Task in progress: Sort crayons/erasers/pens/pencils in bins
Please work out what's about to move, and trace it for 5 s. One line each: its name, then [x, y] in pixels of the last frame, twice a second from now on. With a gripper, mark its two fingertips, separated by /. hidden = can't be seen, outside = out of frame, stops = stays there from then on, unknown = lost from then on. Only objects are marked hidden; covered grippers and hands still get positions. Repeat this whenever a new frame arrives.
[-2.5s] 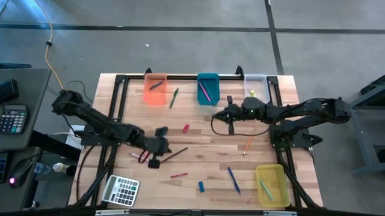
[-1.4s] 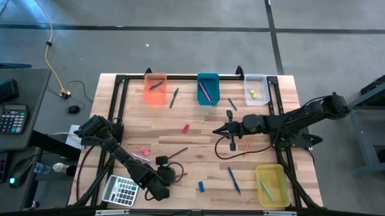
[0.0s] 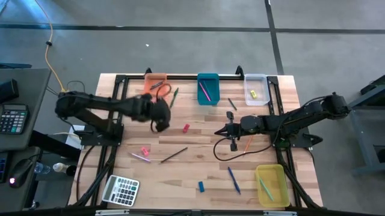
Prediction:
robot's left gripper: [160, 110]/[160, 111] [153, 91]/[153, 91] [153, 91]/[154, 92] [154, 83]/[156, 86] [169, 95]/[170, 96] [171, 108]/[171, 108] [170, 117]/[170, 117] [172, 119]/[172, 119] [173, 120]/[173, 120] stops
robot's right gripper: [214, 134]/[214, 134] [215, 134]/[215, 134] [215, 132]/[215, 132] [215, 128]/[215, 128] [214, 122]/[214, 122] [220, 131]/[220, 131] [225, 152]/[225, 152] [230, 168]/[230, 168] [228, 169]/[232, 166] [230, 172]/[234, 169] [235, 179]/[237, 178]

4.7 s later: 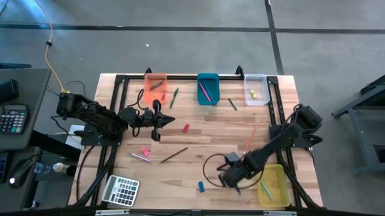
blue pen: [234, 180] [234, 180] [234, 180] [237, 180] hidden hidden hidden hidden [273, 187] stops
robot's left gripper: [175, 119]/[175, 119] [175, 119]/[175, 119] [175, 119]/[175, 119] [175, 119]/[175, 119] [175, 119]/[175, 119] [175, 119]/[175, 119] [175, 119]/[175, 119] [176, 119]/[176, 119] [177, 120]/[177, 120] [183, 130]/[183, 130] [170, 140]/[170, 140]
robot's right gripper: [231, 177]/[232, 177] [232, 179]/[237, 177] [231, 177]/[233, 176] [234, 179]/[234, 179] [257, 179]/[258, 178] [270, 180]/[271, 180] [270, 183]/[272, 182] [268, 174]/[271, 172] [242, 139]/[242, 139] [227, 120]/[227, 120] [225, 101]/[225, 101]

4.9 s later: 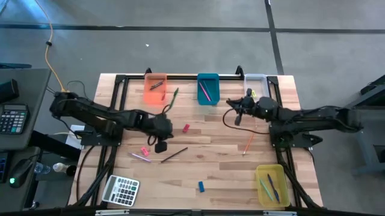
black pencil: [174, 155] [174, 155] [174, 155] [173, 153] [171, 151] [175, 137] [184, 114] [191, 88] [206, 88] [209, 87] [211, 90]
robot's left gripper: [173, 137]/[173, 137] [164, 150]/[165, 153] [163, 157]/[164, 161] [160, 160]/[161, 163] [157, 160]/[157, 160] [160, 149]/[160, 149] [175, 126]/[175, 127] [183, 97]/[183, 97] [201, 93]/[201, 93] stops

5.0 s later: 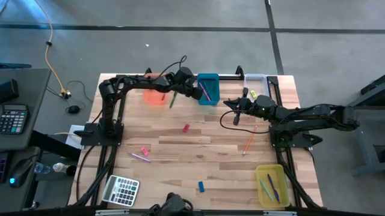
robot's left gripper: [200, 95]/[201, 95] [199, 91]/[200, 91] [202, 95]/[202, 95] [193, 104]/[193, 104] [182, 108]/[182, 108] [181, 113]/[181, 113] [178, 111]/[178, 111] [174, 117]/[174, 117] [172, 124]/[172, 124] stops
robot's right gripper: [223, 102]/[223, 102] [223, 102]/[223, 102] [223, 102]/[223, 102] [225, 101]/[225, 101] [226, 101]/[226, 101] [223, 117]/[223, 117] [217, 142]/[217, 142] [205, 172]/[207, 171] [197, 185]/[206, 182] [199, 189]/[206, 187] [203, 187]/[204, 187]

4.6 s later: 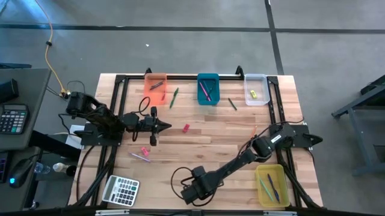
robot's left gripper: [172, 126]/[172, 126] [172, 126]/[172, 126] [171, 126]/[171, 126] [171, 127]/[171, 127] [171, 122]/[171, 122] [172, 113]/[172, 113] [172, 113]/[172, 113] [172, 113]/[172, 113] [172, 113]/[172, 113] [171, 111]/[171, 111] [176, 112]/[176, 112]
robot's right gripper: [200, 188]/[206, 187] [202, 186]/[204, 185] [202, 162]/[203, 160] [211, 123]/[212, 122] [236, 101]/[237, 100] [255, 88]/[256, 88] [254, 87]/[255, 86] [253, 86]/[254, 86] [252, 87]/[256, 86] [251, 79]/[253, 78] [242, 82]/[242, 82]

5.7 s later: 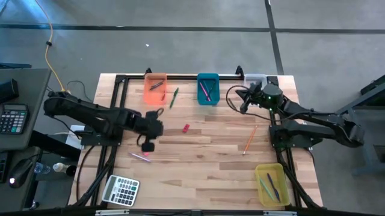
lavender pencil: [140, 157] hidden hidden hidden hidden hidden [192, 96] [209, 85] [207, 88] [206, 92] [207, 94]
robot's left gripper: [161, 135]/[161, 135] [144, 157]/[144, 158] [147, 159]/[147, 164] [147, 161]/[146, 164] [155, 154]/[155, 154] [176, 126]/[176, 126] [193, 87]/[193, 87] [210, 73]/[210, 73] [210, 77]/[210, 77] [208, 78]/[210, 78] [207, 81]/[208, 82]

